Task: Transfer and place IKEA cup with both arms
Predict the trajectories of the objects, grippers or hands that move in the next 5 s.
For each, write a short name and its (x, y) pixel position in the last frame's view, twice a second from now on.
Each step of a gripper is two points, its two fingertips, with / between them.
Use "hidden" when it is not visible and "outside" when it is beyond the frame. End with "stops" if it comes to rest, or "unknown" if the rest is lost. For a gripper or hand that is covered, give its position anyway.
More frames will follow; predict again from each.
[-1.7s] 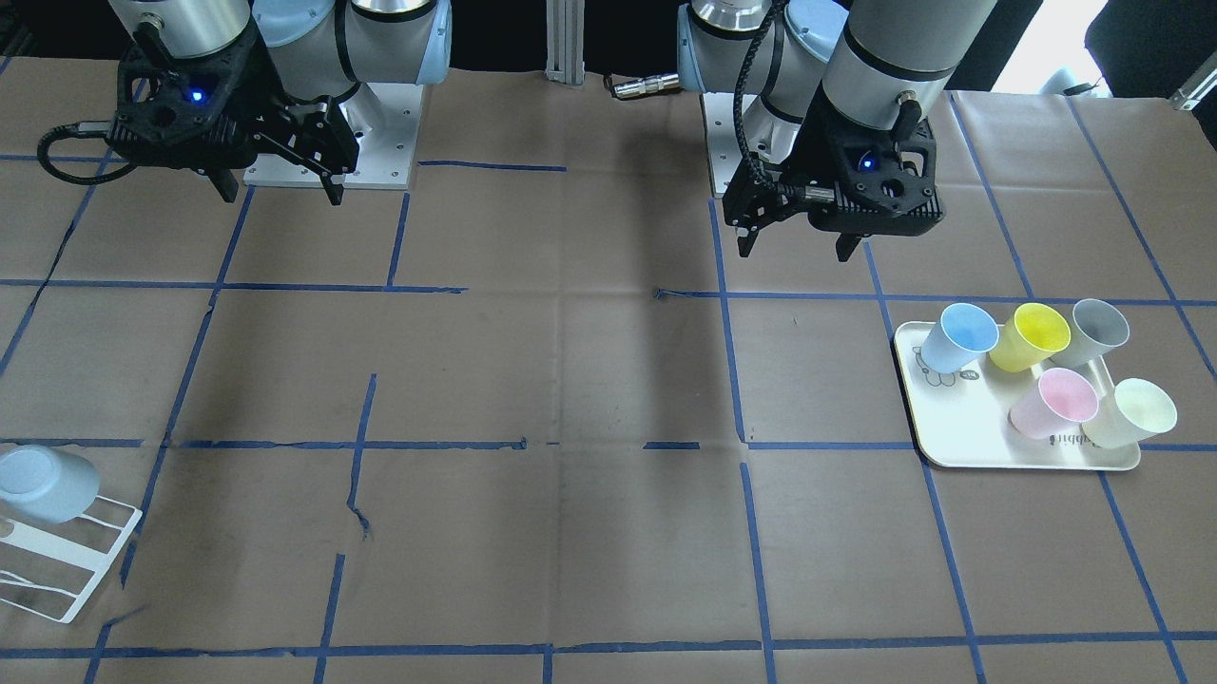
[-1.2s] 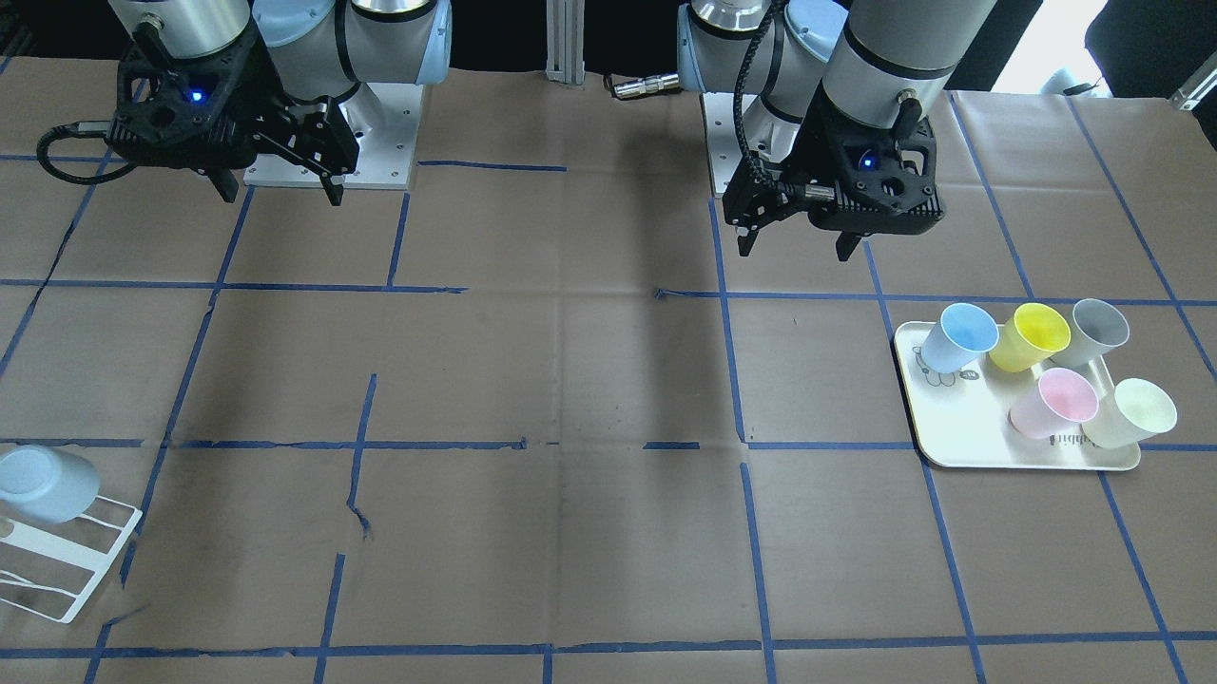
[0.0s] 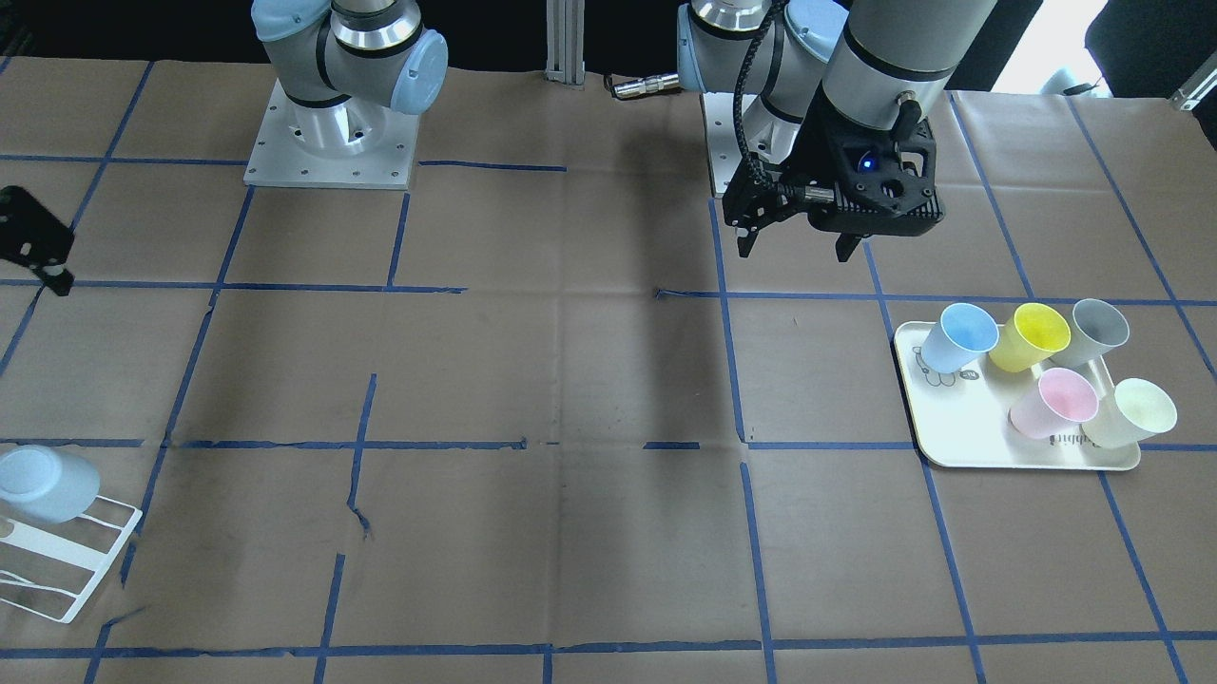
light blue cup: (46, 483) (46, 483) (46, 483) (46, 483) (45, 483) (39, 486) (33, 489) (41, 463) (65, 401) (94, 340) (272, 290)
robot's left gripper: (835, 256)/(745, 252) (835, 257)/(745, 252) (835, 256)/(745, 252) (835, 256)/(745, 251) (835, 256)/(745, 251) (835, 256)/(745, 251) (835, 256)/(745, 251) (836, 256)/(746, 251) (850, 256)/(760, 249) (855, 253)/(773, 242) (817, 252)/(755, 224)
robot's right gripper: (65, 288)/outside outside (37, 436)/outside (89, 455)/outside (91, 464)/(0, 471) (73, 480)/(1, 485) (69, 479)/(0, 484) (26, 476)/outside outside (121, 316)/(63, 339) (267, 220)/(258, 256)

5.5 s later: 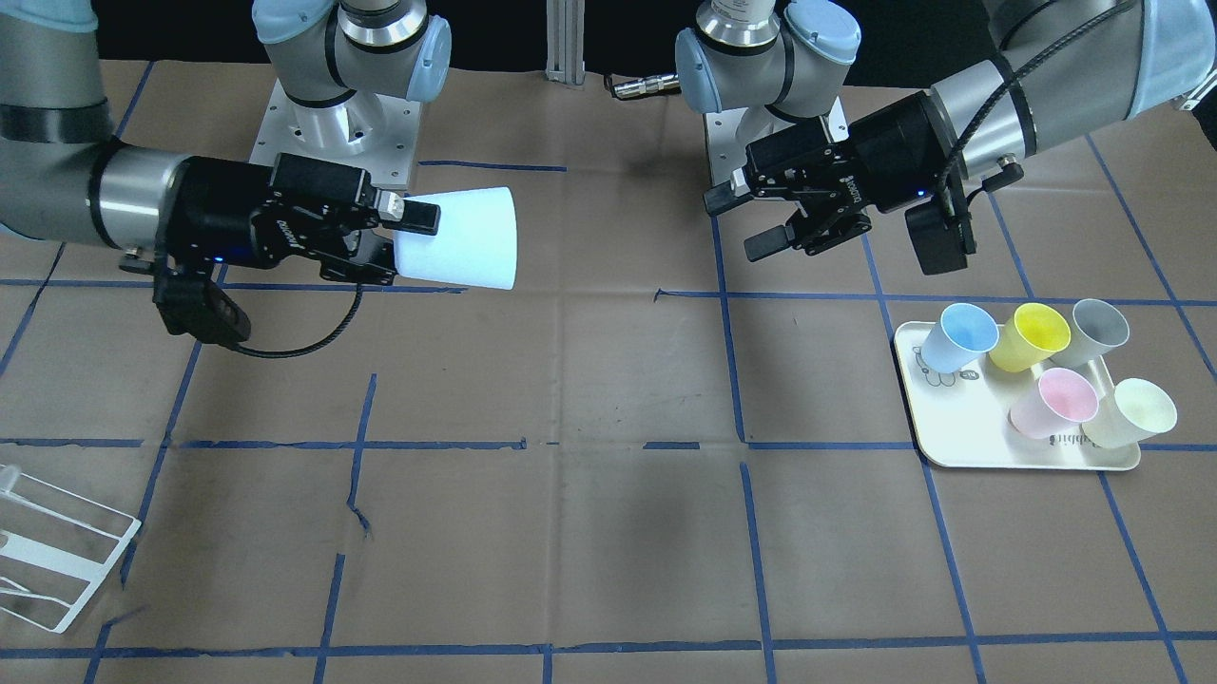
light blue cup: (456, 237) (552, 230) (562, 230) (569, 230) (576, 226) (583, 218) (619, 237) (662, 263) (747, 301) (894, 357) (971, 395)
robot's left gripper: (744, 251)/(705, 208) (713, 244)/(689, 193) (685, 228)/(675, 161) (631, 223)/(616, 163) (595, 208)/(577, 160) (576, 179)/(574, 173) (576, 172)/(574, 167) (612, 203)/(610, 201) (719, 278)/(716, 278) (870, 344)/(867, 344) (950, 388)/(946, 389)
robot's right gripper: (440, 221)/(446, 259) (534, 218)/(540, 254) (553, 217)/(559, 253) (554, 216)/(560, 253) (555, 215)/(561, 252) (556, 215)/(561, 251) (538, 209)/(549, 256) (485, 214)/(481, 265) (396, 311)/(346, 331) (346, 321)/(270, 317) (357, 306)/(262, 290)

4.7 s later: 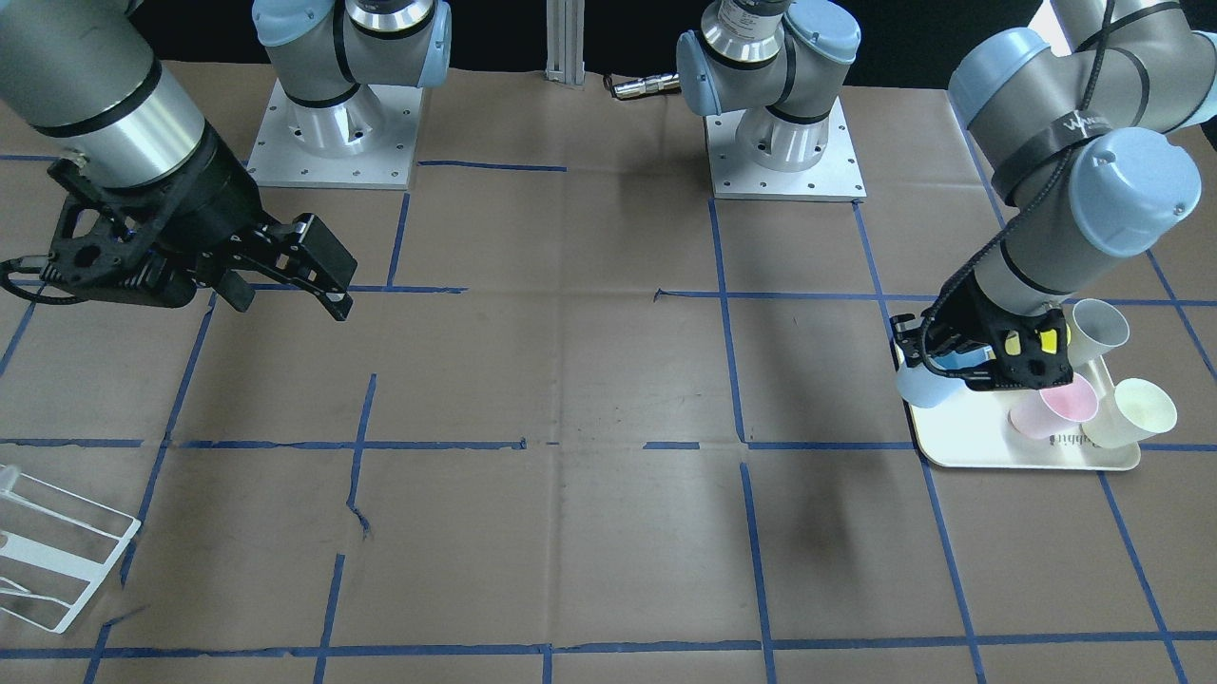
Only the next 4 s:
light blue cup: (939, 374) (985, 404) stops
robot's left gripper: (906, 360)/(903, 360) (962, 395)/(959, 395) (968, 400)/(966, 400) (961, 403)/(958, 404) (966, 404)/(947, 405) (1005, 382)/(933, 383) (919, 320)/(836, 309) (862, 246)/(771, 229) (860, 221)/(770, 205)
robot's right gripper: (346, 313)/(260, 305) (351, 310)/(256, 293) (299, 298)/(207, 276) (296, 279)/(203, 256) (304, 273)/(208, 251) (308, 278)/(207, 263) stops

